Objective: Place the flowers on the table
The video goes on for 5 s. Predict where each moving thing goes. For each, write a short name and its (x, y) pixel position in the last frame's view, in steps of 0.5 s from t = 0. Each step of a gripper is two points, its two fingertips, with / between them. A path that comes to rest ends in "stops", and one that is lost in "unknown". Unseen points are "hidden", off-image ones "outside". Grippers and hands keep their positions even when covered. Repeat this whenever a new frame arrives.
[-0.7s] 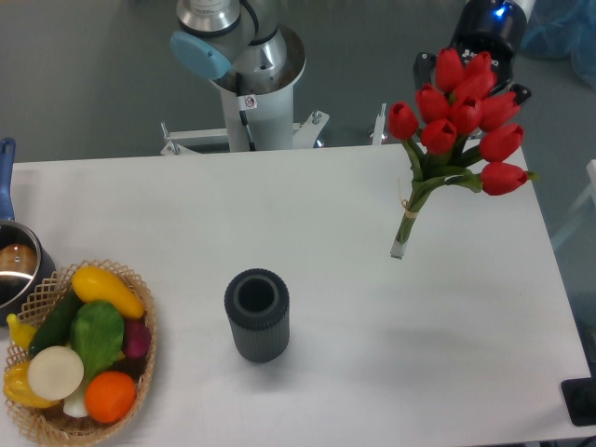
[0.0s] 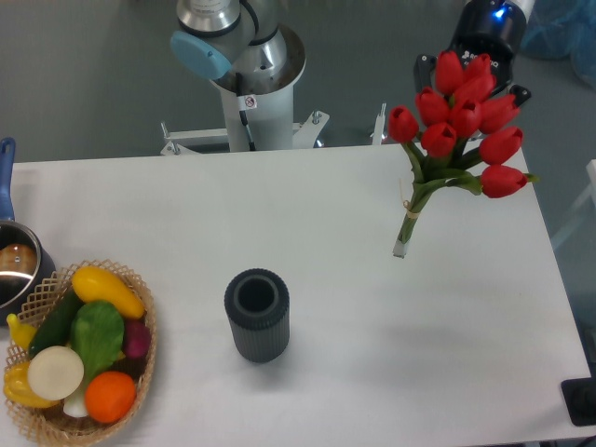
red tulip bouquet: (455, 143) (452, 154) (439, 190) (422, 233) (403, 262) (383, 285) (367, 296) (361, 300) (357, 300) (354, 299) (351, 299)
gripper: (457, 154)/(431, 144) (463, 161)/(437, 155) (452, 179)/(428, 175) (429, 223)/(408, 219) (415, 251)/(396, 246) (398, 268)/(379, 262) (380, 283)/(363, 276) (375, 290)/(358, 284) (372, 293)/(356, 286) (372, 296)/(349, 286) (388, 296)/(344, 278)

